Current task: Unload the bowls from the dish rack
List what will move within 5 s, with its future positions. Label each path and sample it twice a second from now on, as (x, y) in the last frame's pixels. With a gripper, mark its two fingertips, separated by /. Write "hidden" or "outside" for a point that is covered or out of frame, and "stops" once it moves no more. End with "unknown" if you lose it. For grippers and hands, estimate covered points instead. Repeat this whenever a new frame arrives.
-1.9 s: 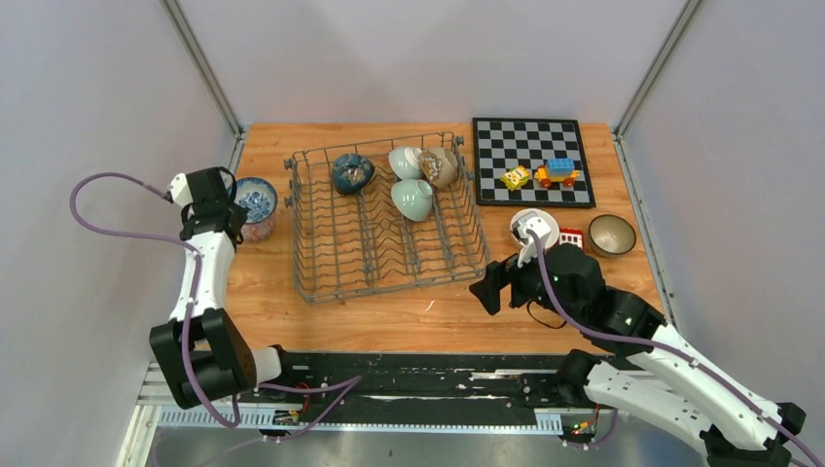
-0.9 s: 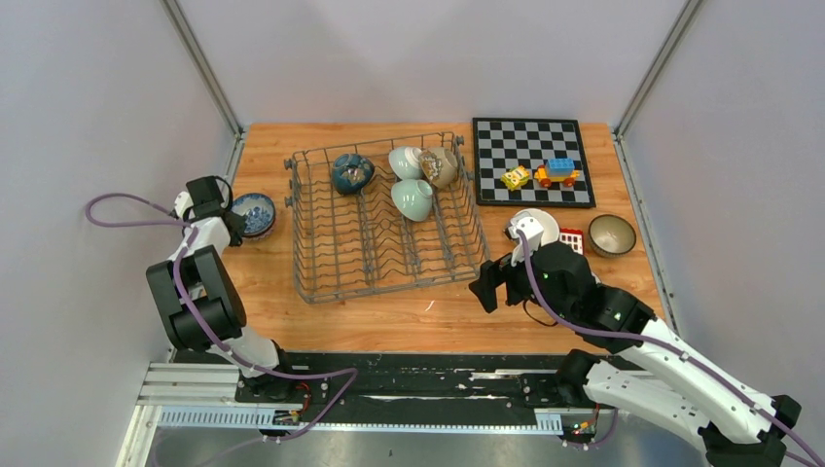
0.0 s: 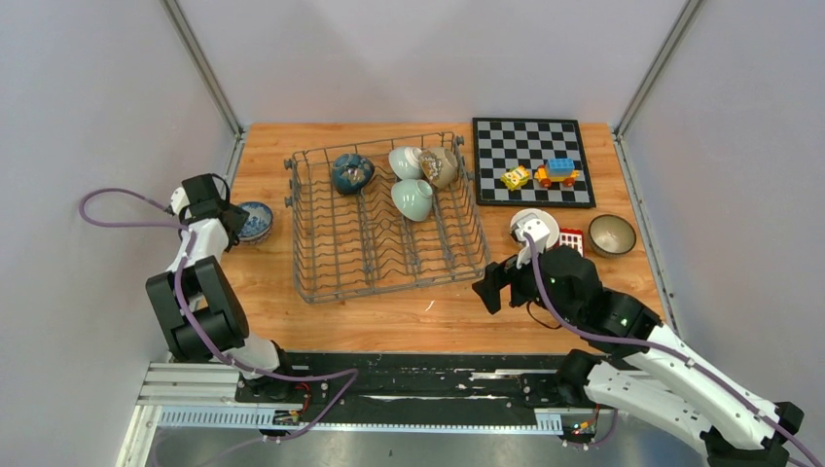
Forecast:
wire dish rack: (385, 218) (385, 218) (385, 218) (385, 218) (385, 218) (385, 218) (385, 218) (386, 218) (390, 229) (393, 245) (395, 253)
dark blue bowl: (352, 173) (352, 173) (352, 173) (352, 173) (352, 173) (352, 173) (352, 173) (353, 174) (356, 183) (359, 196) (361, 203)
pale blue-white bowl: (407, 164) (407, 164) (407, 164) (407, 164) (407, 164) (407, 164) (407, 164) (408, 165) (412, 173) (415, 186) (417, 193)
mint green bowl: (412, 200) (412, 200) (412, 200) (412, 200) (412, 200) (412, 200) (412, 200) (413, 200) (418, 210) (421, 224) (422, 233)
beige floral bowl: (438, 166) (438, 166) (438, 166) (438, 166) (438, 166) (438, 166) (438, 166) (439, 167) (444, 176) (448, 189) (450, 197)
robot's left gripper: (231, 240)/(241, 221) (227, 238)/(234, 226) (232, 236)/(233, 235) (232, 237)/(234, 233) (242, 207)/(265, 181) (287, 242)/(323, 227) (278, 265)/(313, 252) (294, 280)/(307, 274) (304, 292)/(307, 290) (302, 312)/(305, 311) (304, 321)/(307, 319)
robot's right gripper: (474, 283)/(506, 263) (476, 283)/(507, 264) (476, 283)/(508, 264) (476, 284)/(508, 265) (473, 274)/(507, 257) (472, 254)/(504, 249) (477, 254)/(490, 252) (481, 259)/(487, 258) (489, 269)/(495, 268) (491, 290)/(496, 289) (494, 300)/(500, 299)

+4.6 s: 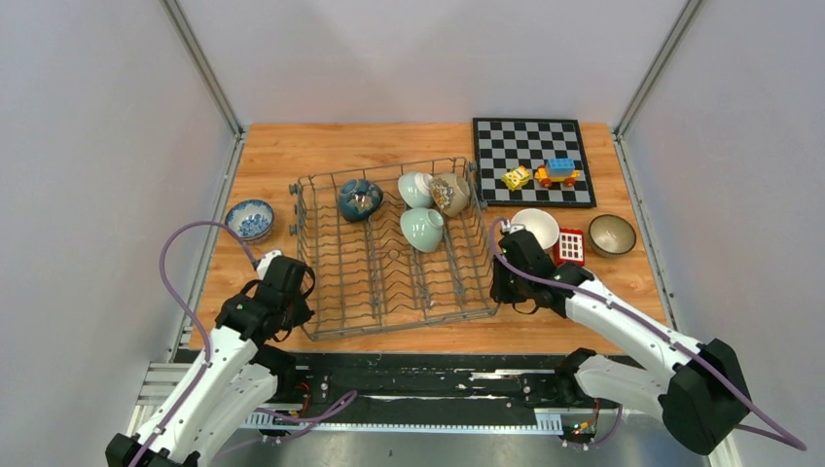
robot's left gripper: (304, 314)/(306, 313) (302, 322)/(311, 316) (282, 285)/(316, 265) (269, 201)/(311, 187) (361, 187)/(397, 183) (392, 241)/(414, 229) (398, 236)/(413, 224) (408, 234)/(416, 227) (414, 229)/(419, 225) (424, 226)/(426, 224) (428, 225)/(428, 225)
robot's right gripper: (492, 294)/(498, 293) (492, 301)/(501, 300) (469, 267)/(504, 259) (476, 247)/(511, 238) (462, 228)/(495, 222) (451, 228)/(478, 224) (437, 222)/(453, 223) (436, 214)/(447, 216) stops

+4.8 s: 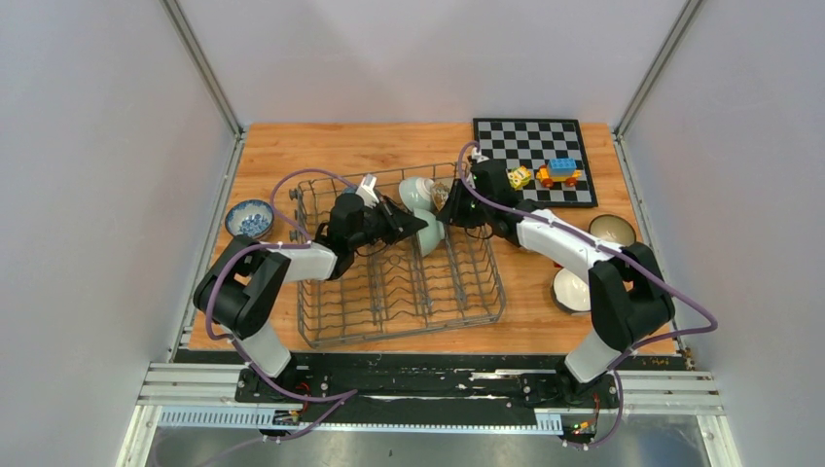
mint green bowl: (427, 231) (428, 224) (422, 202) (419, 216) (428, 268) (434, 306) (434, 312) (442, 307) (468, 282) (480, 268) (461, 268)
robot's left gripper: (426, 224)/(427, 224) (428, 222)/(428, 222) (423, 196)/(423, 196) (423, 247)/(424, 248) (426, 311)/(426, 312) (424, 334)/(424, 335) (423, 337)/(423, 338) (426, 333)/(424, 337) (406, 257)/(431, 298) (401, 259)/(440, 257) (418, 267)/(443, 265)
robot's right gripper: (438, 216)/(446, 218) (439, 200)/(454, 203) (480, 193)/(504, 193) (517, 223)/(544, 217) (494, 255)/(513, 245) (457, 280)/(471, 266) (454, 293)/(465, 282) (453, 292)/(453, 292) (495, 265)/(495, 265) (508, 262)/(508, 262) (486, 267)/(486, 267)

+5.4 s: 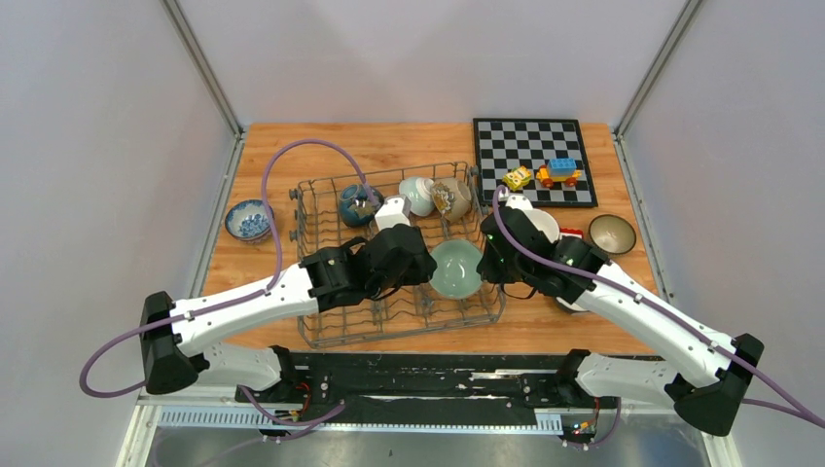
mint green bowl: (455, 268) (436, 263) (392, 248) (292, 224) (252, 256) (248, 264) (250, 272) (250, 274) (250, 274) (250, 275) hidden
robot's left gripper: (425, 263)/(435, 262) (428, 265)/(428, 265) (371, 245)/(371, 244) (252, 233)/(252, 233) (231, 278)/(231, 278) (235, 297)/(235, 297) (242, 298)/(242, 295) (229, 299)/(233, 264) (256, 212)/(284, 185) (369, 198)/(400, 191) (410, 209)/(431, 201)
robot's right gripper: (481, 267)/(481, 267) (479, 269)/(479, 269) (456, 264)/(493, 259) (461, 273)/(497, 265) (454, 303)/(485, 294) (461, 303)/(491, 293) (463, 301)/(494, 290) (463, 299)/(495, 288) (465, 274)/(501, 261) (459, 224)/(496, 217) (448, 200)/(478, 198)

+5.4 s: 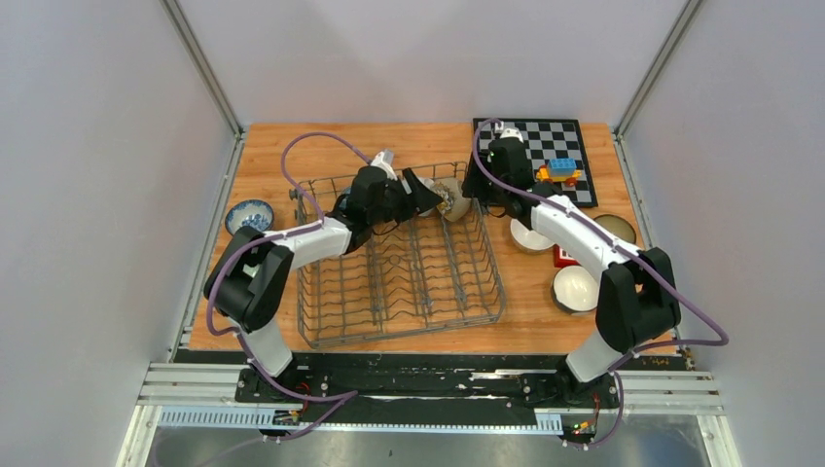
robot's left gripper: (425, 208)/(442, 199) (433, 207)/(446, 199) (437, 206)/(448, 200) (443, 203)/(449, 200) (446, 204)/(450, 201) (448, 203)/(451, 201) (448, 204)/(452, 201) (454, 197)/(455, 197) (457, 198)/(460, 196) (460, 201)/(461, 200) (462, 202)/(462, 202)

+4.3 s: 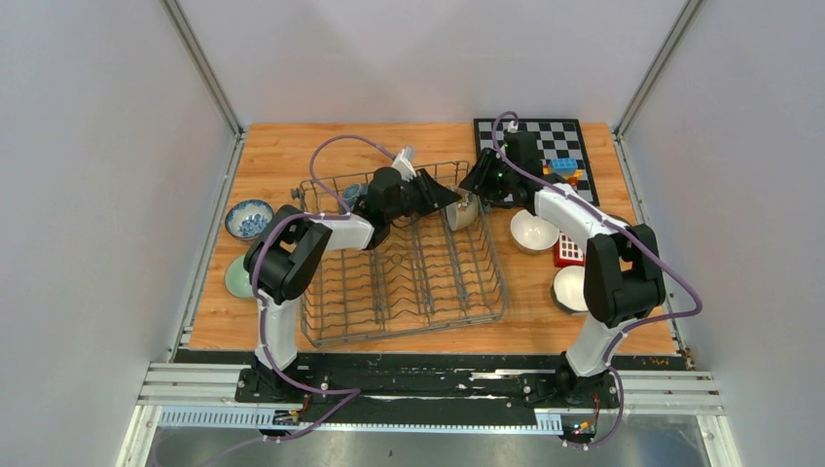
beige floral bowl: (460, 208) (460, 207) (460, 206) (460, 199) (452, 201) (426, 232) (399, 274) (391, 291) (371, 302) hidden (348, 294)
robot's left gripper: (458, 198)/(461, 197) (461, 201)/(462, 201) (463, 200)/(464, 200) (459, 195)/(459, 195) (454, 180)/(454, 180) (445, 218)/(445, 218) (422, 300)/(422, 301) (428, 318)/(428, 318) (424, 314)/(424, 314) (377, 268)/(406, 291) (337, 270)/(369, 274)
robot's right gripper: (461, 185)/(473, 190) (460, 185)/(472, 190) (464, 176)/(481, 184) (480, 167)/(498, 174) (494, 184)/(512, 189) (508, 201)/(530, 200) (486, 220)/(509, 207) (465, 266)/(486, 249) (458, 274)/(481, 260) (446, 269)/(472, 256) (413, 275)/(433, 264)

